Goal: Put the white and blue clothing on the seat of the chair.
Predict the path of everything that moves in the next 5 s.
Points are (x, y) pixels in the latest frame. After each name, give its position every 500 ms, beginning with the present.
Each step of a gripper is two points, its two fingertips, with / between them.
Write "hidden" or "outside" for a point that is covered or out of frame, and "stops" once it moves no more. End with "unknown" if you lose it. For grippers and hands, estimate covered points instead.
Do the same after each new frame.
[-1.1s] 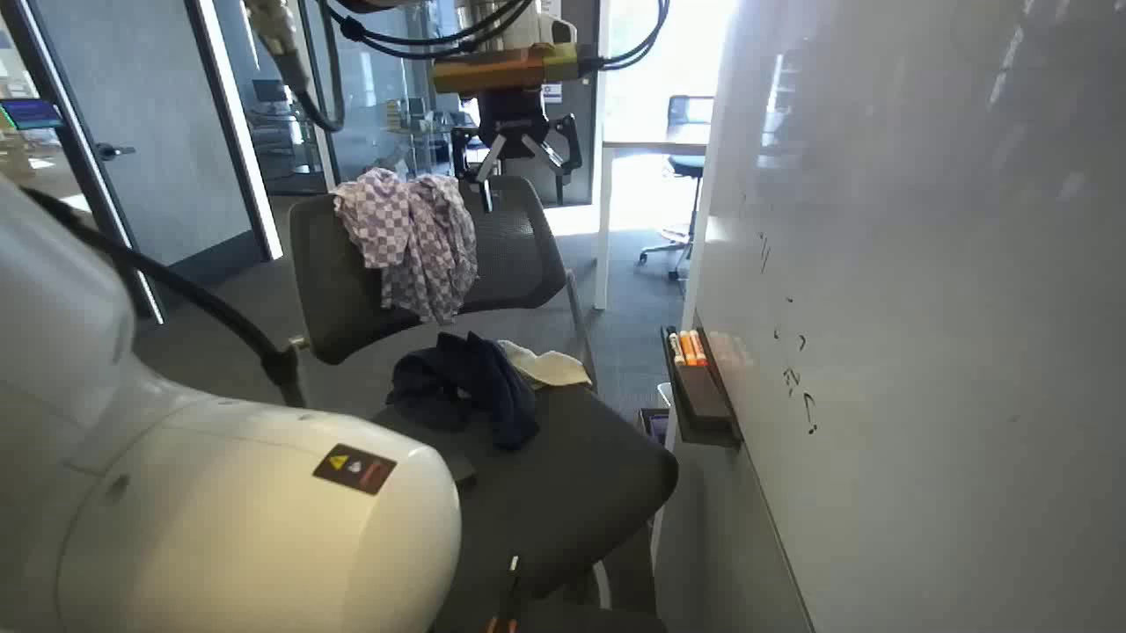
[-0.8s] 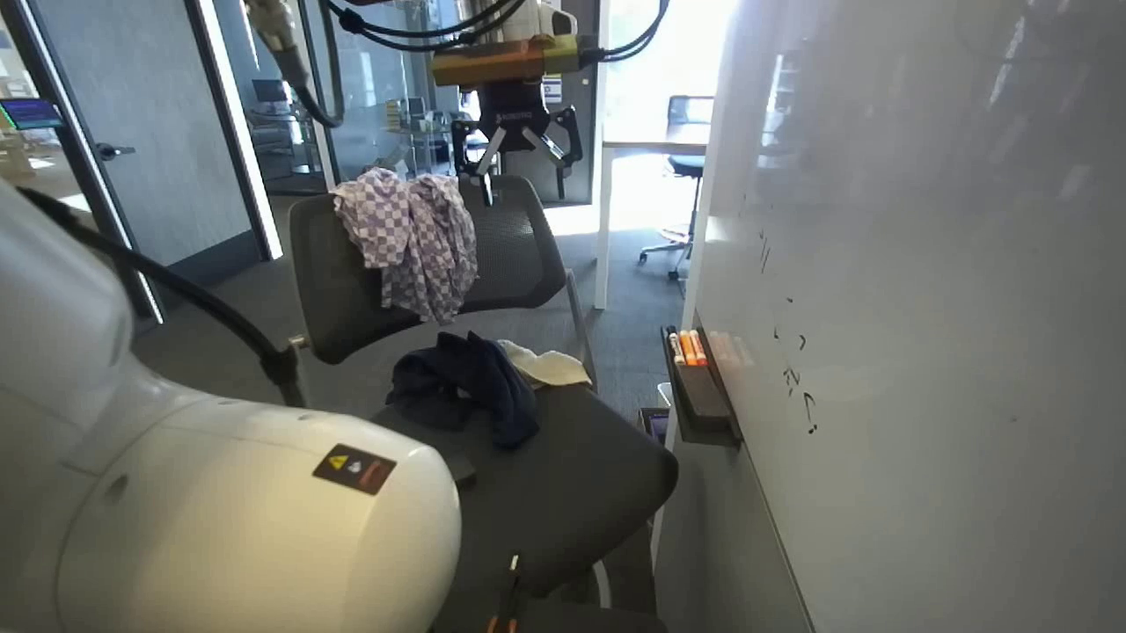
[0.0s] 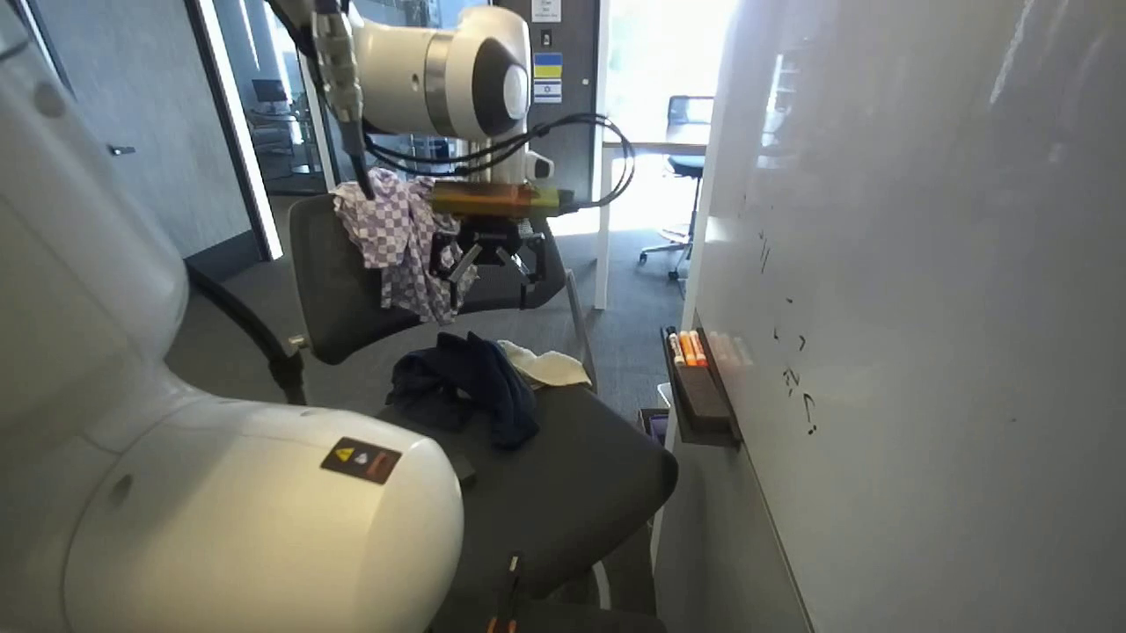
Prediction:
white and blue checkered cloth: (415, 237) (415, 237) (415, 237) (415, 237) (415, 237) (415, 237) (417, 237) (424, 237) (429, 235) (441, 224) (463, 203)
gripper: (525, 304)/(461, 304) (463, 300)/(408, 302) (407, 252)/(354, 260) (391, 225)/(339, 235) (397, 225)/(348, 239) (402, 241)/(354, 253) (405, 235)/(364, 247) (399, 249)/(385, 253) (402, 255)/(400, 256) (443, 211)/(440, 211) (475, 152)/(472, 153)

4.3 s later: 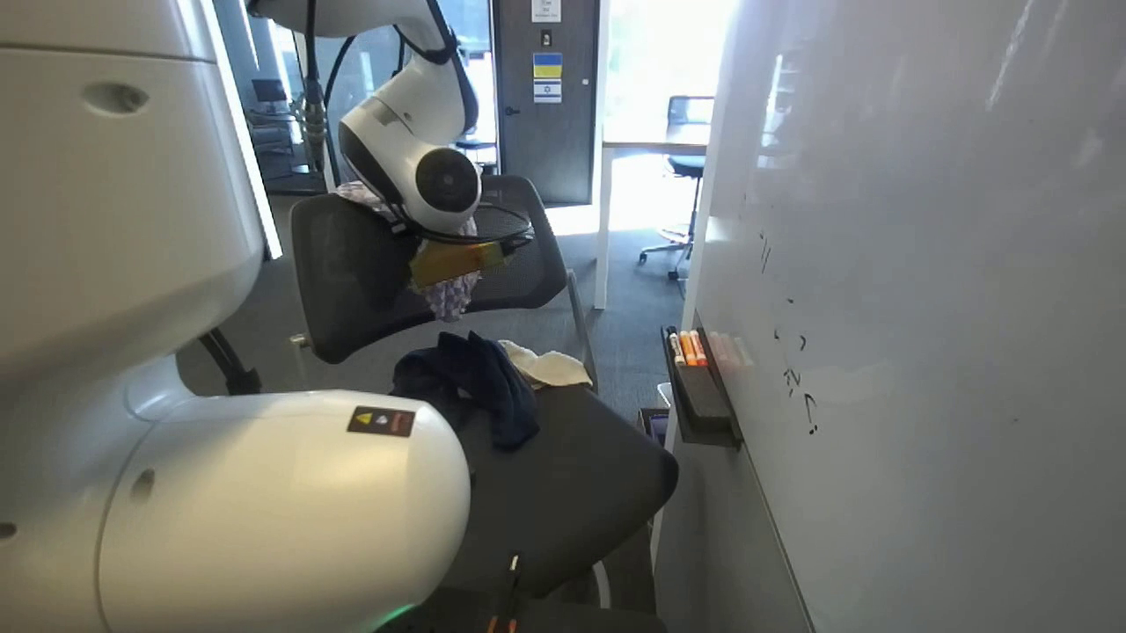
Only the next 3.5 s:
white and blue checkered cloth: (431, 234) (453, 213) (474, 192) (497, 182) (535, 322) (517, 395) (510, 413) (508, 418)
gripper: (426, 232)/(423, 233) (458, 182)/(455, 182) (492, 111)/(489, 112) (511, 81)/(507, 82) (534, 180)/(531, 182) (525, 318)/(522, 318) (481, 406)/(477, 406) (499, 365)/(474, 367)

